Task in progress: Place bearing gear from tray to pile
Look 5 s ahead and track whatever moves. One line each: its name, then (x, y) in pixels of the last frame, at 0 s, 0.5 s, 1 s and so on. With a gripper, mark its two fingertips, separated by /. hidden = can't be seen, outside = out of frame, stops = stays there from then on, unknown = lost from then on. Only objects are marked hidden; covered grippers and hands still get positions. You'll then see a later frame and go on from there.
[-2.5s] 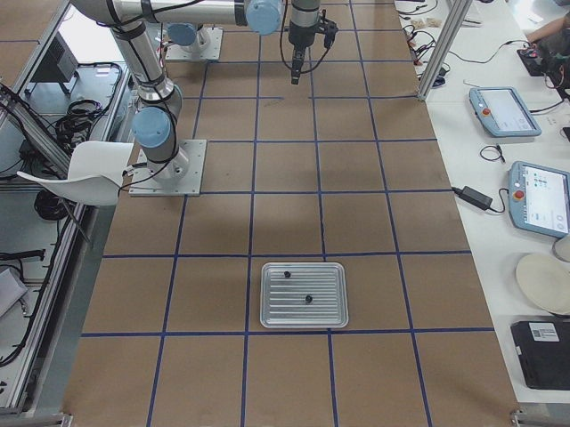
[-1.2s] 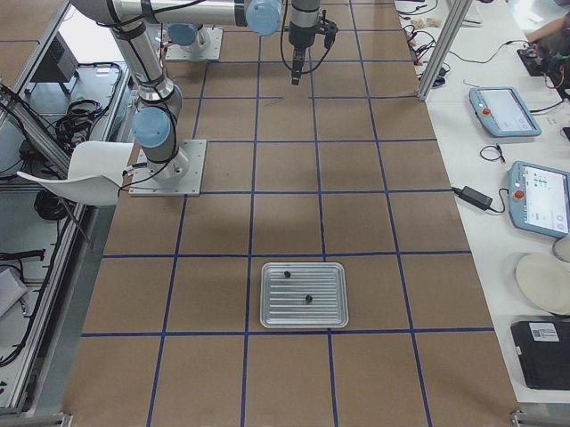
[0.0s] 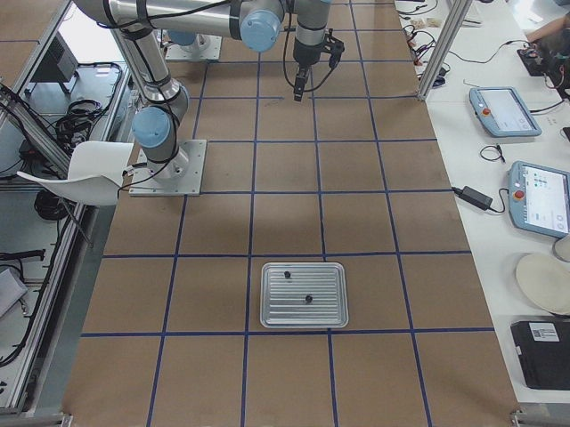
robot's right gripper: (303, 82)/(298, 101) (304, 121)/(299, 144) (302, 174)/(301, 199) (305, 226)/(306, 253) (301, 257)/(303, 285) (307, 272)/(310, 300) (309, 277)/(311, 305) (309, 281)/(311, 306) (309, 282)/(311, 305) stops

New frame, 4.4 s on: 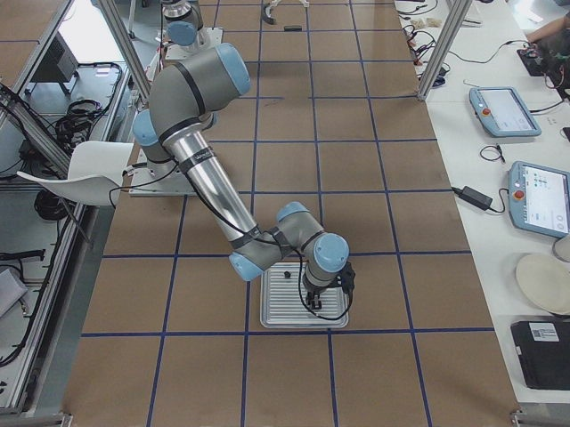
small black bearing gear: (308, 299) hidden hidden hidden (329, 254) (325, 219) (318, 160) (311, 101) (303, 90) (298, 90) (294, 90)
robot's left gripper: outside outside outside outside outside outside outside outside outside outside/(304, 0) (299, 18)/(300, 29)
robot's right gripper: (308, 283)/(310, 305) (307, 285)/(309, 305) (309, 292)/(310, 303) (310, 294)/(311, 302) (313, 269)/(314, 276) (329, 193)/(329, 199) (329, 127)/(328, 132) (312, 90)/(311, 94) (297, 84)/(296, 88) (294, 83)/(293, 89) (312, 83)/(309, 99)

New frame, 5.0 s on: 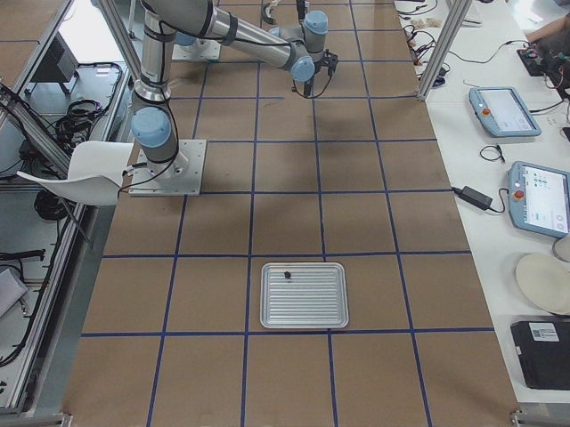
small black bearing gear: (294, 90) (294, 90) (294, 90) (294, 92) (295, 95) (298, 90) (302, 81) (308, 51) (310, 26) (301, 13) (296, 15)
small black bearing gear: (287, 274) (287, 274) (287, 274) (287, 274) (287, 274) hidden hidden hidden hidden (304, 270) (329, 209)
robot's left gripper: (300, 15)/(301, 26) (296, 42)/(297, 54) (293, 68)/(295, 80) (292, 79)/(293, 92) (295, 84)/(295, 95) (296, 89)/(296, 93) (303, 77)/(303, 81) (310, 45)/(310, 49) (309, 20)/(309, 24) (300, 10)/(299, 13) (295, 11)/(294, 14)
robot's right gripper: (309, 82)/(306, 97) (327, 111)/(325, 130) (324, 156)/(324, 179) (302, 207)/(308, 233) (288, 251)/(296, 277) (284, 261)/(293, 286) (285, 268)/(293, 288) (284, 269)/(290, 285) (285, 274)/(288, 281) (295, 263)/(298, 270) (324, 208)/(327, 214)

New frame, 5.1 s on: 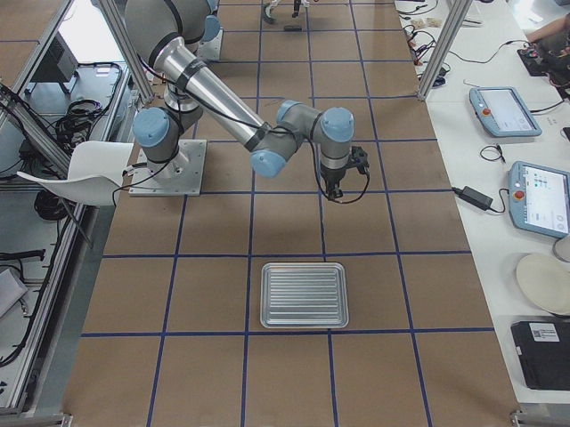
small black bearing gear: (334, 197) (324, 147) (313, 109) (299, 91) (295, 86) (295, 86) (295, 86) hidden hidden hidden (295, 88)
robot's left gripper: (295, 10)/(294, 14) outside/(296, 10) outside/(302, 4) outside/(309, 0) outside outside/(308, 7) (302, 27)/(307, 39) (298, 61)/(303, 74) (293, 77)/(297, 89) (292, 82)/(295, 90) (296, 84)/(297, 87)
robot's right gripper: (328, 196)/(330, 202) (327, 137)/(327, 142) (314, 101)/(313, 105) (298, 84)/(296, 88) (294, 78)/(292, 85) (303, 72)/(298, 88) (318, 78)/(314, 95) (312, 77)/(307, 95) (301, 70)/(296, 88) (296, 70)/(291, 88) (292, 70)/(289, 88)

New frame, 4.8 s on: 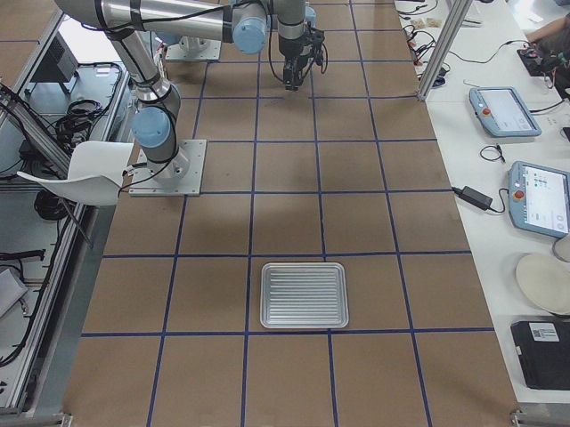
robot's left gripper: (294, 84)/(295, 88) (300, 79)/(301, 82) (304, 51)/(304, 54) (299, 22)/(299, 25) (293, 11)/(293, 14) (295, 10)/(295, 13) (296, 6)/(294, 14) outside/(298, 6) outside outside outside

